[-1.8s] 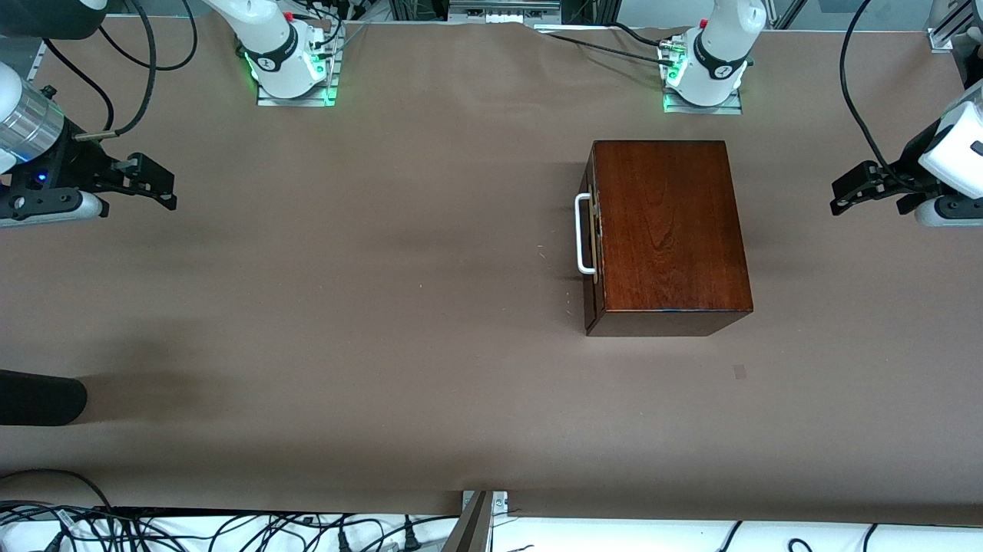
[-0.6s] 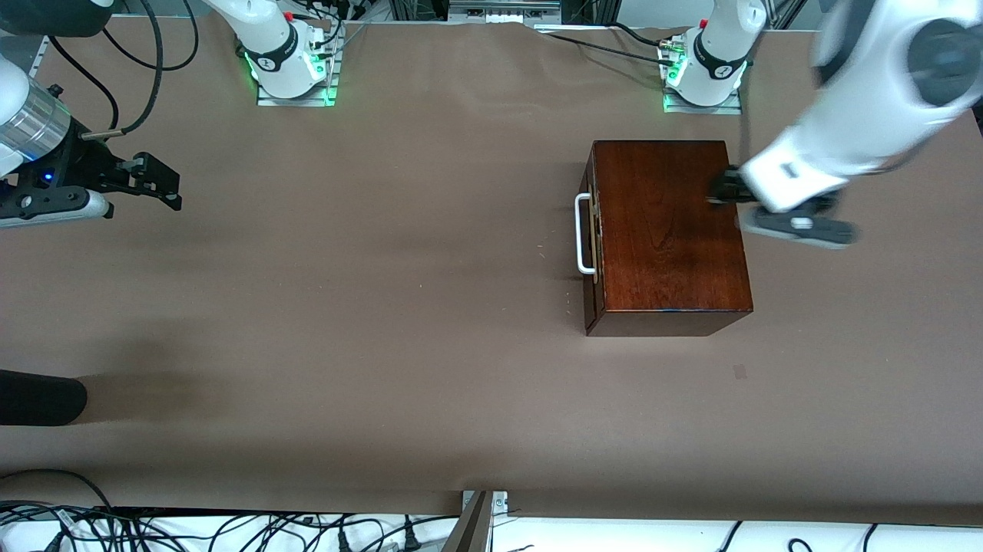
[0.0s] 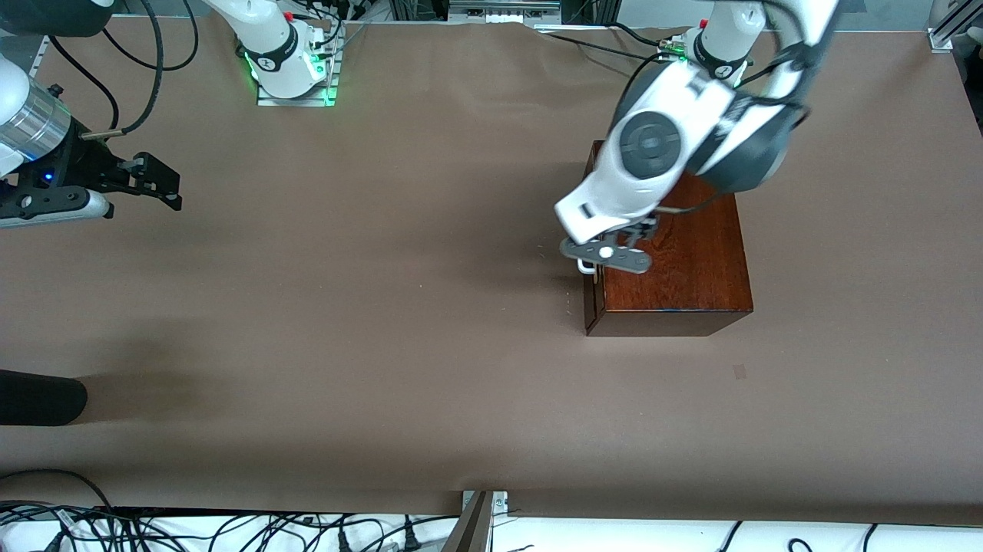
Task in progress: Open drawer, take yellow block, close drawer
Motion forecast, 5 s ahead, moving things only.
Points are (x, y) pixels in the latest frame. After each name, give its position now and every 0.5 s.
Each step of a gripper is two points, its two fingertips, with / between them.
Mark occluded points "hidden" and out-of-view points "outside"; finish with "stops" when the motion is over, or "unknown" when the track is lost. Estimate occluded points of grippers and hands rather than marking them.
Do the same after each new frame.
wooden drawer with white handle: (657, 235) (657, 235) (657, 235) (657, 235) (654, 235) (637, 235) (634, 235) (626, 235) (619, 235) (612, 235) (605, 235)
yellow block: hidden hidden hidden hidden hidden (596, 216) (592, 216) (585, 215) (577, 213) (570, 212) (564, 212)
robot's left gripper: (574, 223)/(623, 234) (543, 223)/(588, 230) (549, 219)/(592, 224) (550, 219)/(592, 224) (540, 227)/(581, 230) (514, 232)/(556, 236) (510, 234)/(553, 237) (502, 232)/(545, 236) (496, 231)/(539, 236) (485, 231)/(528, 238) (470, 223)/(513, 232)

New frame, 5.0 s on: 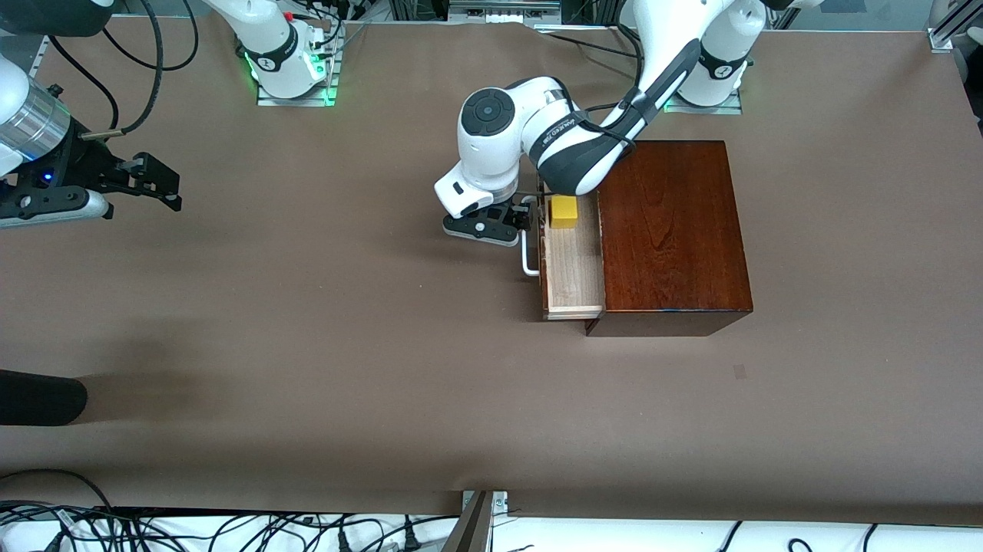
robot's left gripper: (470, 223)/(513, 231) (511, 230)/(560, 235) (624, 248)/(681, 255) (740, 233)/(805, 239) (789, 215)/(858, 223) (814, 234)/(880, 239) (812, 233)/(877, 237) (816, 234)/(882, 239) (817, 235)/(882, 240) (816, 233)/(882, 237) (810, 214)/(873, 218)
robot's right gripper: (116, 213)/(178, 206) (117, 212)/(179, 205) (156, 208)/(217, 196) (250, 197)/(305, 176) (408, 189)/(442, 151) (527, 193)/(539, 153) (567, 209)/(567, 172) (568, 221)/(564, 185) (564, 226)/(560, 191) (563, 224)/(562, 203) (559, 213)/(559, 190)

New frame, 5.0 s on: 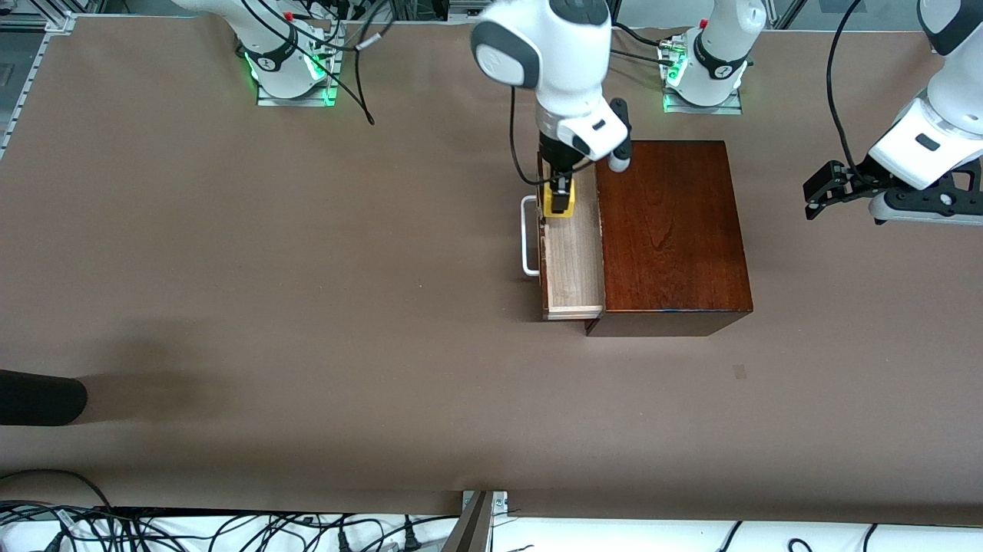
wooden drawer with white handle: (605, 235) (605, 235) (605, 235) (605, 235) (605, 235) (605, 235) (609, 235) (633, 235) (652, 235) stops
yellow block: (559, 201) (461, 236) (295, 265) (229, 247) (253, 266) (269, 278) stops
robot's left gripper: (810, 213)/(874, 218) (809, 210)/(872, 215) (751, 190)/(813, 201) (675, 165)/(724, 198) (544, 154)/(564, 200) (499, 204)/(503, 246) (519, 229)/(519, 270) (541, 227)/(543, 269) (574, 233)/(580, 275) (574, 224)/(591, 267) (626, 197)/(670, 231)
robot's right gripper: (558, 212)/(558, 189) (455, 250)/(468, 224) (282, 275)/(309, 250) (214, 250)/(242, 236) (242, 268)/(267, 263) (258, 280)/(282, 278) (264, 283)/(287, 281) (266, 284)/(288, 281) (239, 290)/(281, 286) (182, 242)/(232, 235) (136, 191)/(194, 180)

